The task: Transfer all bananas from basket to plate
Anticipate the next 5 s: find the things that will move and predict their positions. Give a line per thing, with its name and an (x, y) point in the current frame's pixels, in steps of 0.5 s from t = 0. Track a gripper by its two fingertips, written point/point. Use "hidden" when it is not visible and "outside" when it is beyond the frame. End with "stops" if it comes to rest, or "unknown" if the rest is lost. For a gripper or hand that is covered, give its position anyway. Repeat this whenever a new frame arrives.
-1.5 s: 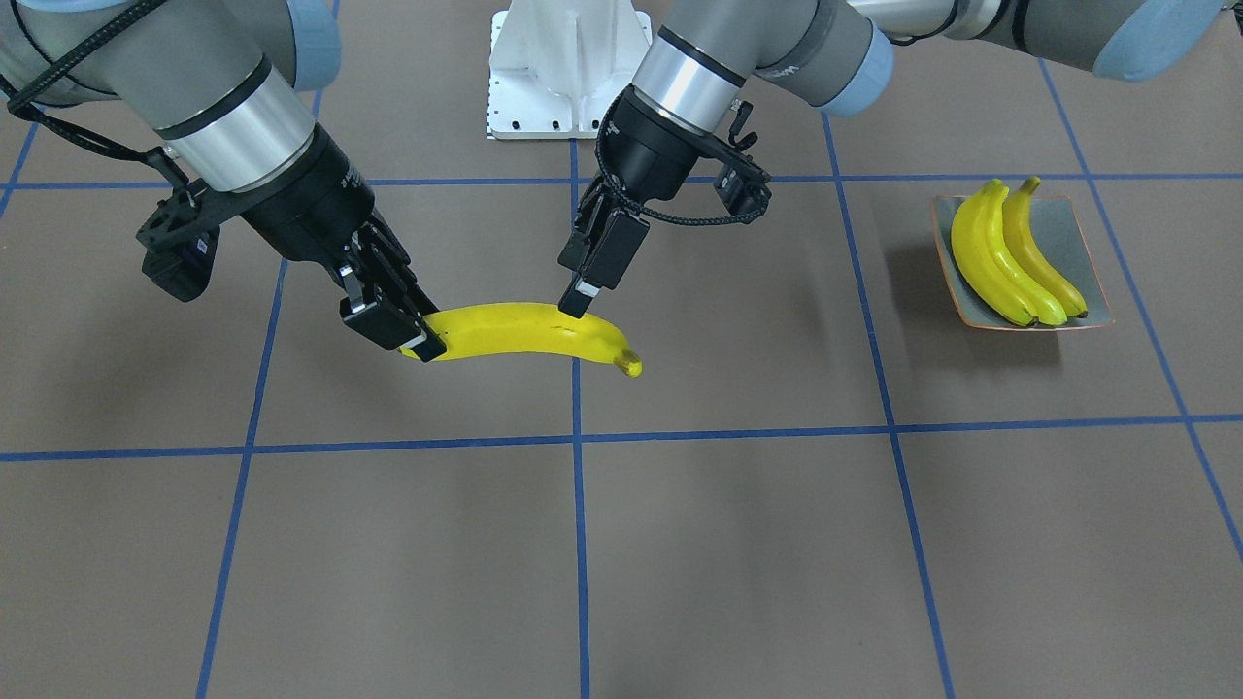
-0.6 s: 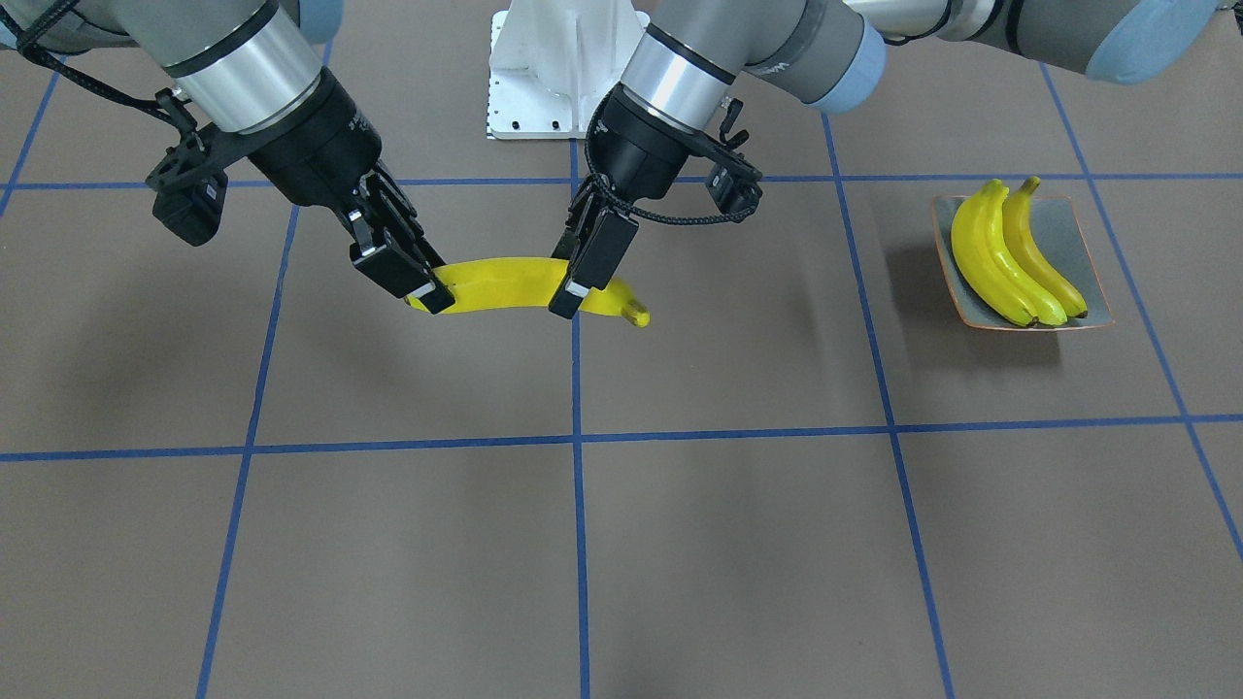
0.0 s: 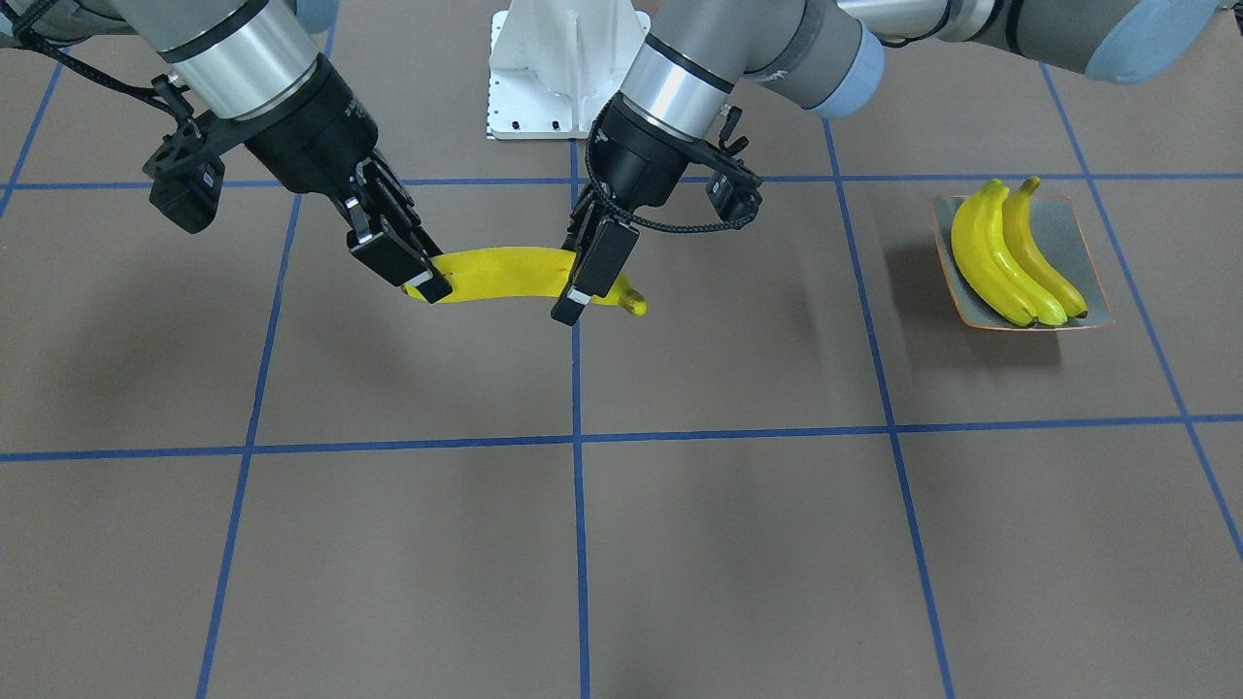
yellow banana: (526, 276) (529, 278) (531, 280) (586, 267) (694, 237) (802, 207) (914, 198) (1032, 215) (1127, 226) (1134, 219) (1124, 223)
robot's left gripper: (560, 276)/(560, 320) (554, 293)/(553, 317) (556, 294)/(553, 316) (584, 281)/(579, 299) (695, 233)/(684, 243) (815, 215)/(796, 218) (965, 238)/(944, 235) (1110, 267)/(1093, 261) (1134, 268)/(1120, 260) (1141, 261)/(1129, 250) (1121, 263)/(1107, 252)
robot's right gripper: (444, 297)/(438, 270) (443, 296)/(437, 270) (432, 297)/(424, 264) (390, 311)/(381, 252) (338, 344)/(323, 288) (312, 381)/(286, 328) (291, 396)/(249, 352) (291, 399)/(246, 356) (282, 407)/(235, 365) stops

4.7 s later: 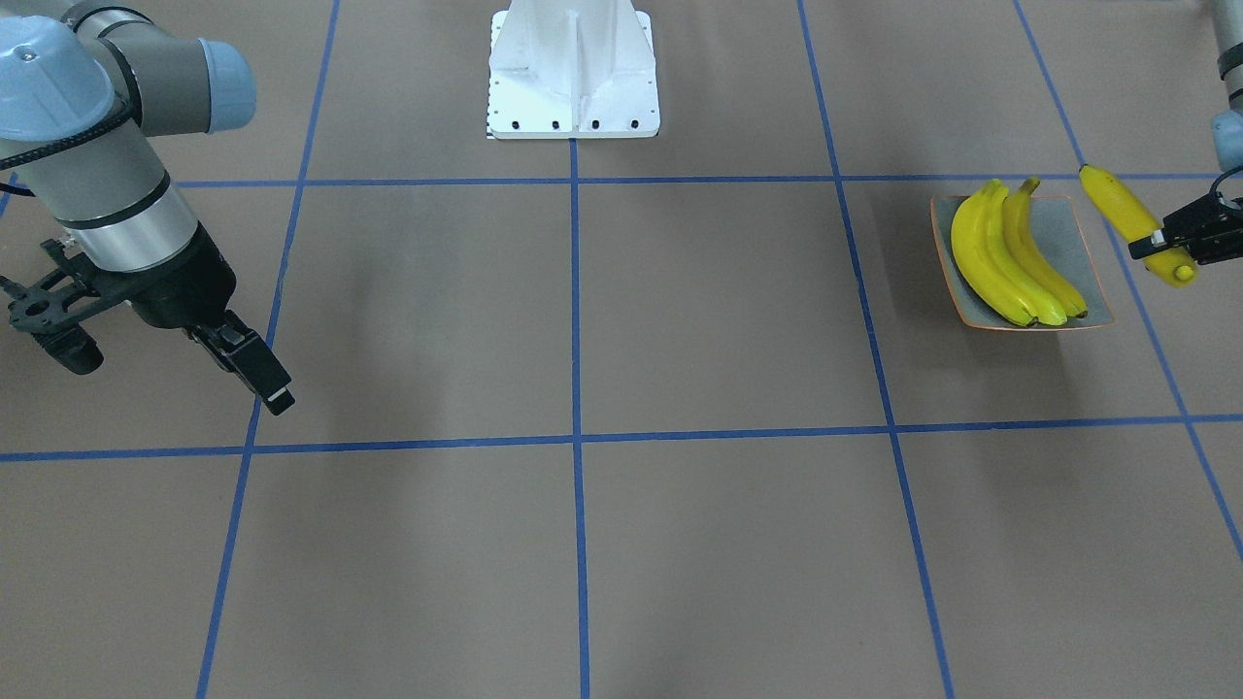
yellow banana: (1136, 223) (1115, 223) (1093, 223) (1071, 223) (1067, 229) (1064, 236) stops
robot's left gripper: (1140, 264)/(1127, 254) (1102, 261)/(1088, 249) (1083, 264)/(1067, 251) (1074, 264)/(1059, 251) (1069, 265)/(1051, 251) (1078, 272)/(1047, 247) (1096, 269)/(1060, 236) (1165, 282)/(1122, 251) outside/(1222, 278) outside/(1221, 324) outside/(1217, 345)
robot's right gripper: (286, 407)/(238, 366) (289, 406)/(240, 365) (290, 406)/(242, 365) (291, 405)/(243, 364) (291, 404)/(243, 363) (293, 401)/(245, 360) (291, 400)/(243, 359) (252, 409)/(204, 367) (113, 423)/(48, 389) outside outside

